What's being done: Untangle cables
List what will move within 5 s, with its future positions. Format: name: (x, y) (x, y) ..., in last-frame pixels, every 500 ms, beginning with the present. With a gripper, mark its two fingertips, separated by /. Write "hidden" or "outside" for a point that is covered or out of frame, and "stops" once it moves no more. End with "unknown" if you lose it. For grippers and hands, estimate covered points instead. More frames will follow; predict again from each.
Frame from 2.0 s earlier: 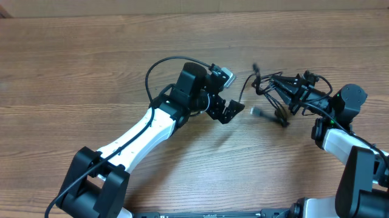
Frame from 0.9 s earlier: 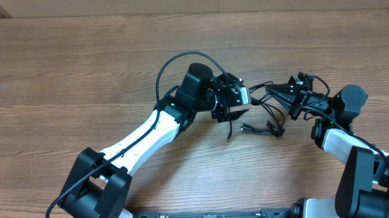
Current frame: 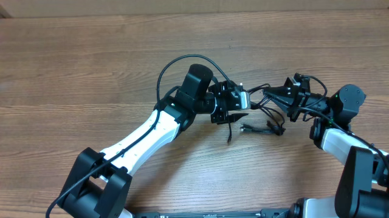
tangled black cables: (259, 110) (258, 110) (258, 110) (259, 110) (261, 110) (262, 110) (261, 110) (261, 109) (257, 108) (251, 105) (248, 105)
robot's left gripper: (244, 92)/(247, 113) (246, 95)/(248, 114) (246, 99)/(247, 111) (246, 99)/(248, 113) (248, 102)/(249, 110) (248, 98)/(249, 114) (248, 100)/(249, 112) (248, 106)/(248, 106) (244, 101)/(244, 101) (230, 94)/(230, 94) (223, 92)/(223, 92)

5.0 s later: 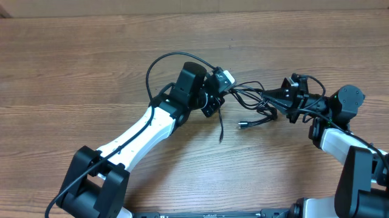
tangled black cables: (248, 105) (246, 103) (230, 91) (225, 96) (226, 99) (227, 99) (227, 99) (229, 100) (228, 101) (224, 102) (222, 103)
robot's left gripper: (223, 92)/(223, 92) (222, 92)/(222, 92) (218, 90)/(218, 90) (221, 86)/(221, 87) (229, 84)/(229, 84) (229, 83)/(229, 84) (229, 84)/(229, 84) (233, 87)/(233, 87) (234, 88)/(234, 88) (212, 86)/(212, 86) (195, 85)/(195, 85)
robot's right gripper: (263, 95)/(263, 95) (263, 95)/(262, 95) (269, 92)/(268, 94) (270, 89)/(266, 97) (250, 88)/(247, 96) (242, 90)/(240, 99) (235, 89)/(234, 96) (232, 87)/(232, 92) (232, 88)/(232, 88) (229, 93)/(229, 93) (228, 93)/(228, 93)

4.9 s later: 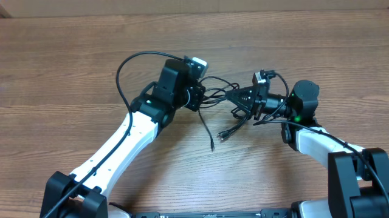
tangled black cables: (221, 104) (223, 101) (225, 99) (225, 97) stops
robot's left gripper: (197, 85)/(198, 85) (194, 85)/(195, 85) (194, 86)/(194, 86) (194, 87)/(195, 87) (194, 86)/(194, 86) (199, 84)/(199, 84) (200, 85)/(200, 85) (202, 87)/(202, 87) (206, 89)/(206, 89) (210, 89)/(210, 89) (211, 90)/(211, 90)
robot's right gripper: (228, 94)/(228, 94) (236, 89)/(236, 89) (251, 82)/(251, 82) (264, 76)/(263, 78) (266, 78)/(260, 90) (243, 84)/(240, 97) (219, 89)/(218, 100) (214, 89)/(214, 97) (215, 87)/(217, 96) (216, 87)/(217, 95) (217, 90)/(219, 97)

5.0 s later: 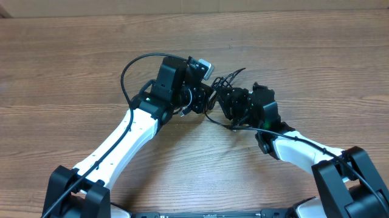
robot's left gripper: (211, 90)/(211, 90) (211, 90)/(211, 90) (212, 90)/(212, 90) (215, 90)/(215, 90) (217, 90)/(218, 90) (219, 91)/(219, 91) (209, 92)/(209, 92) (202, 90)/(202, 90) stops
robot's right gripper: (217, 90)/(219, 97) (214, 86)/(214, 93) (217, 89)/(218, 95) (218, 88)/(219, 94) (219, 90)/(219, 92) (218, 91)/(218, 91) (216, 93)/(216, 93) (232, 84)/(232, 84) (257, 73)/(257, 73) (270, 74)/(270, 75) (273, 71)/(263, 89)

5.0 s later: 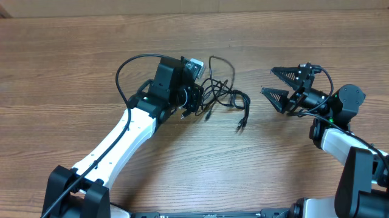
robot's left gripper: (201, 89)/(201, 89) (202, 88)/(202, 88) (202, 88)/(202, 88) (202, 88)/(202, 88) (203, 88)/(203, 88) (205, 89)/(206, 89) (210, 90)/(211, 90) (216, 91)/(216, 91) (218, 91)/(218, 92) stops
robot's right gripper: (273, 71)/(263, 89) (245, 84)/(241, 102) (211, 97)/(214, 106) (208, 94)/(212, 102) (212, 93)/(215, 101) (212, 94)/(214, 99) (214, 94)/(216, 100) (214, 93)/(216, 99) (211, 92)/(213, 97) (213, 95)/(215, 100) (216, 93)/(217, 95)

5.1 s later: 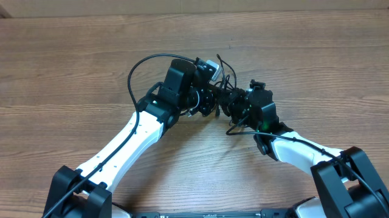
robot's left gripper: (220, 91)/(220, 91) (219, 91)/(220, 91) (205, 92)/(206, 92) (202, 91)/(202, 91) (204, 90)/(204, 90) (206, 91)/(206, 91) (211, 90)/(211, 90) (221, 95)/(221, 96) stops
robot's right gripper: (217, 93)/(217, 93) (217, 93)/(217, 93) (220, 93)/(220, 93) (232, 91)/(232, 91) (211, 95)/(214, 106) (209, 97)/(212, 104) (211, 96)/(213, 102) (211, 94)/(213, 100) (211, 94)/(213, 99) (212, 95)/(212, 95) (214, 102)/(214, 102)

